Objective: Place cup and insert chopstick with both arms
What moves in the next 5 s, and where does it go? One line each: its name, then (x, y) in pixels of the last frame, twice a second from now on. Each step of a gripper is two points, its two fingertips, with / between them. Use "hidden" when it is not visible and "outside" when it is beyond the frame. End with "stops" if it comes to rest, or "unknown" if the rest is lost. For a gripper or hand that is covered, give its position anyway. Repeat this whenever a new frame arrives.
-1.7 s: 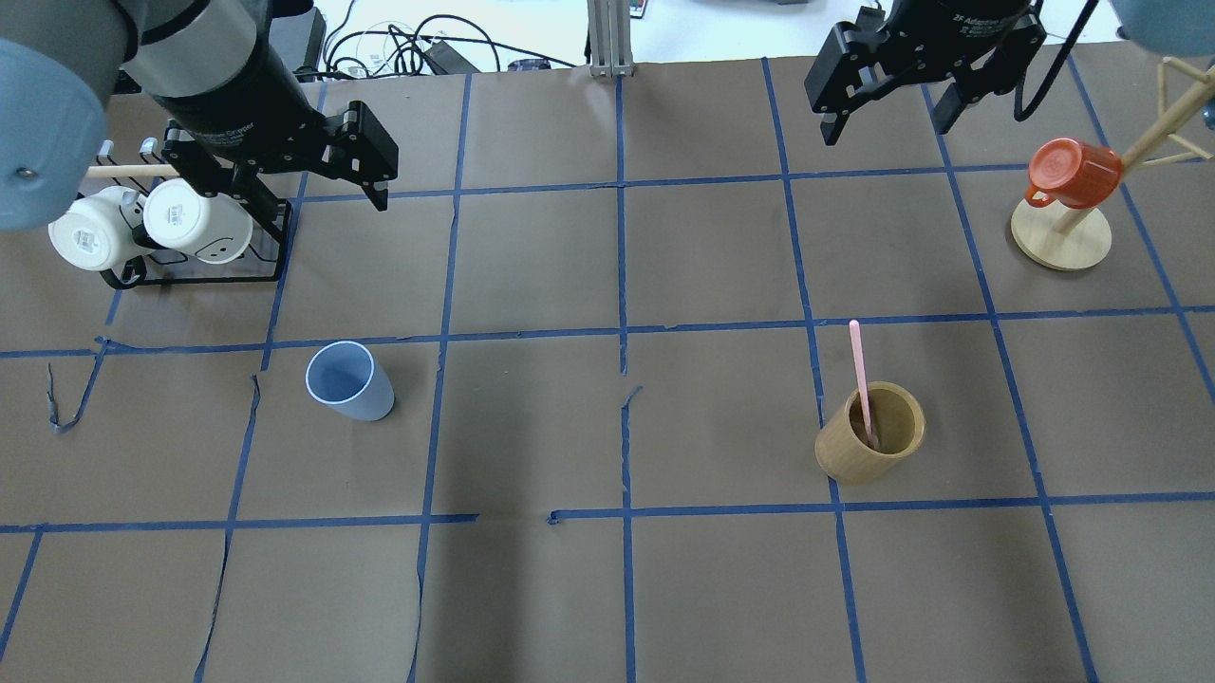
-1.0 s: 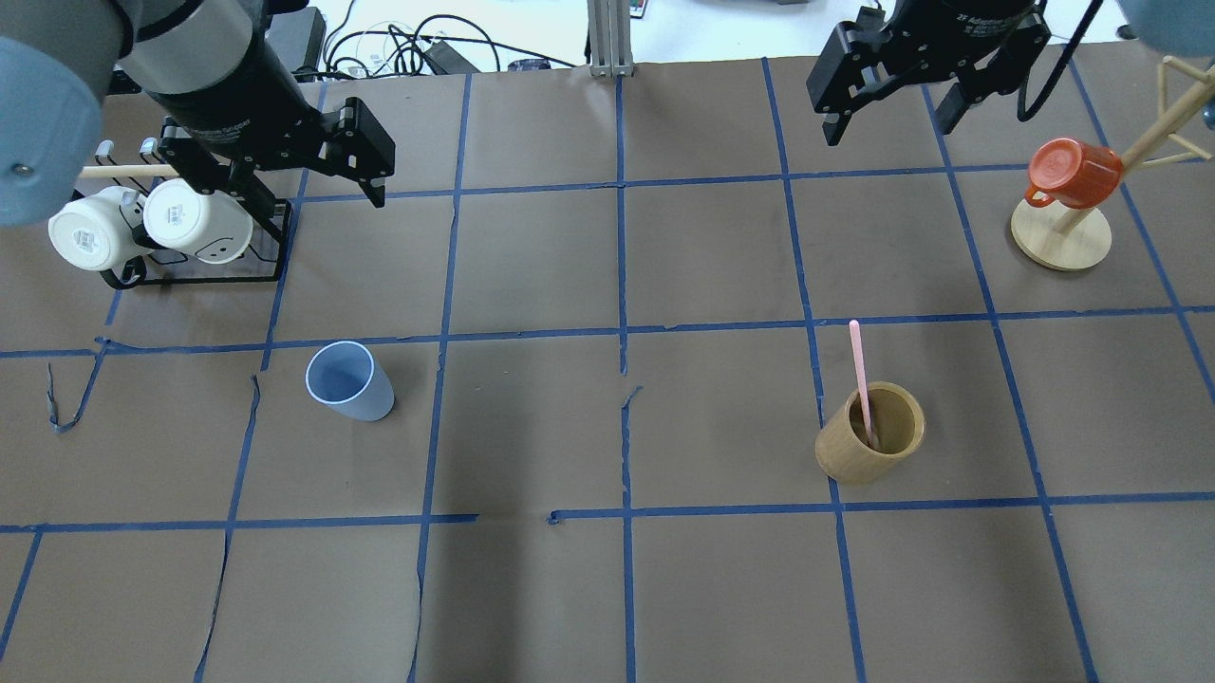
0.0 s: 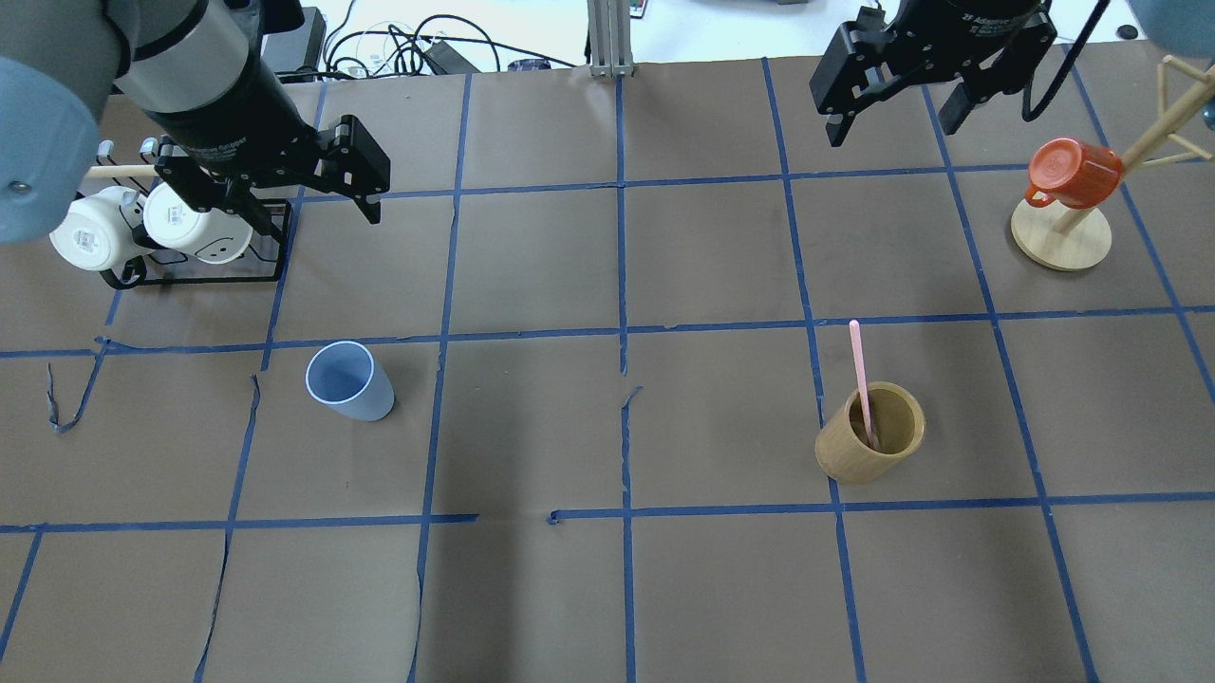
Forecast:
light blue cup: (349, 381) (349, 381) (349, 381) (349, 381) (355, 372) (387, 340) (477, 301) (568, 265) (618, 250) stops
robot's left gripper: (272, 226)/(373, 216) (305, 306)/(392, 302) (311, 364)/(383, 360) (330, 369)/(387, 365) (359, 369)/(375, 368) (409, 318)/(412, 317) (523, 272)/(526, 271) (610, 238)/(613, 237) (632, 237)/(641, 234) (565, 199)/(628, 181) (439, 187)/(526, 178)
robot's right gripper: (837, 137)/(941, 126) (839, 137)/(943, 126) (841, 142)/(946, 131) (835, 205)/(934, 196) (821, 297)/(912, 290) (829, 356)/(916, 349) (835, 362)/(892, 357) (840, 354)/(878, 350) (844, 351)/(873, 349) (861, 340)/(874, 338) (867, 338)/(876, 337)

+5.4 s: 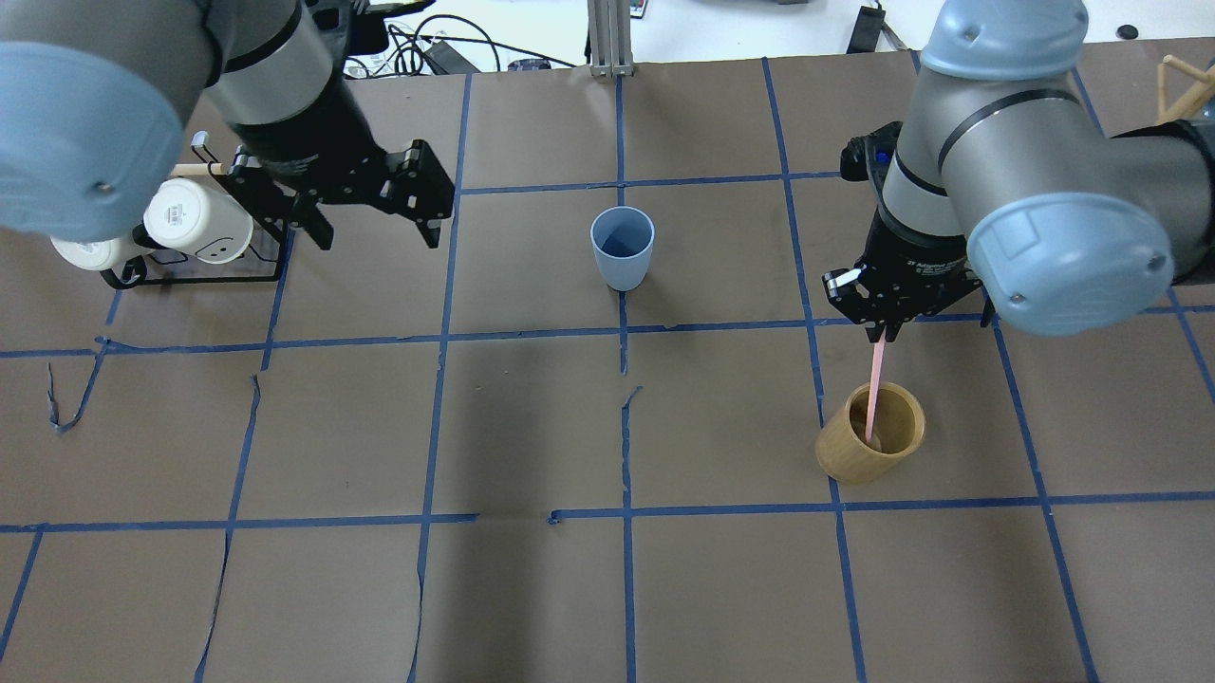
pink chopstick: (873, 383) (895, 310) (807, 212) (691, 168) (657, 165) (634, 168) (625, 181) (625, 197) stops
robot's left gripper: (335, 241)/(432, 239) (251, 260)/(352, 269) (225, 253)/(328, 260) stops
robot's right gripper: (876, 333)/(885, 332) (904, 242)/(915, 241) (805, 129)/(816, 128) (678, 102)/(689, 101) (631, 83)/(641, 83) (627, 100)/(637, 100) (622, 128)/(631, 128) (624, 153)/(634, 152) (607, 155)/(650, 154) (611, 124)/(684, 119) (643, 111)/(718, 105)

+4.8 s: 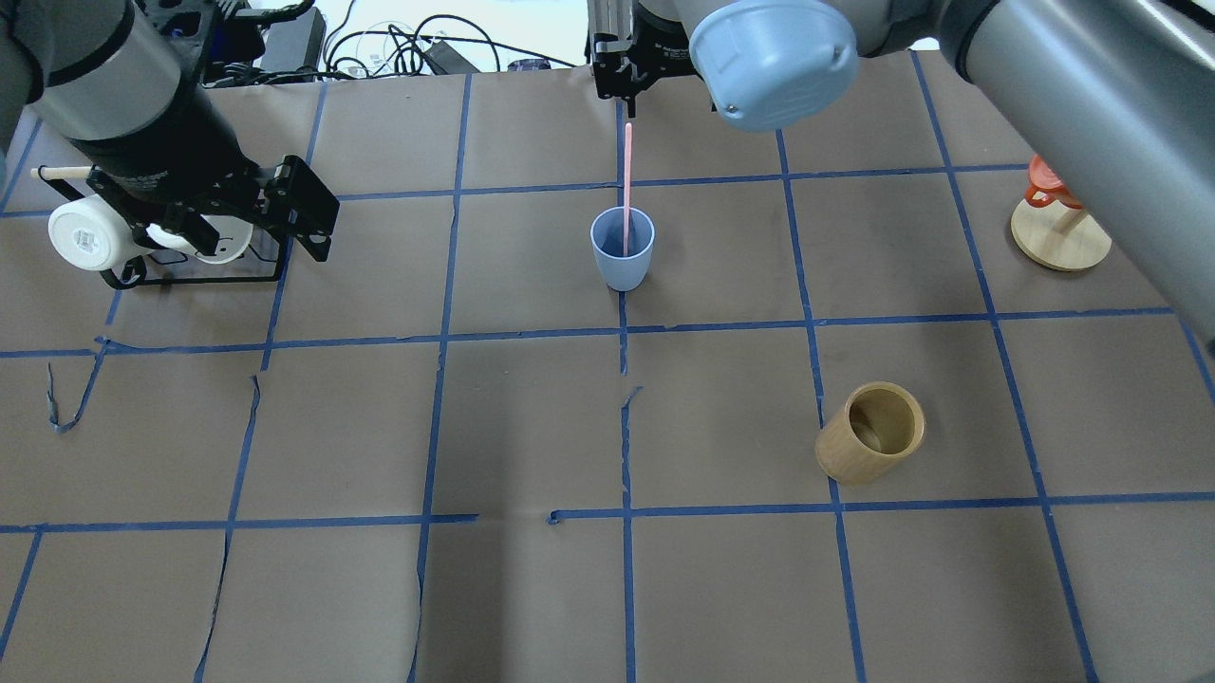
robot's right gripper: (637, 108)/(712, 103) (647, 118)/(721, 109) (651, 126)/(721, 117) (651, 137)/(720, 128) (694, 143)/(769, 132) (808, 150)/(895, 132) (846, 174)/(949, 152) (850, 174)/(954, 153) (852, 175)/(956, 154) (852, 182)/(957, 162) (834, 184)/(938, 168)

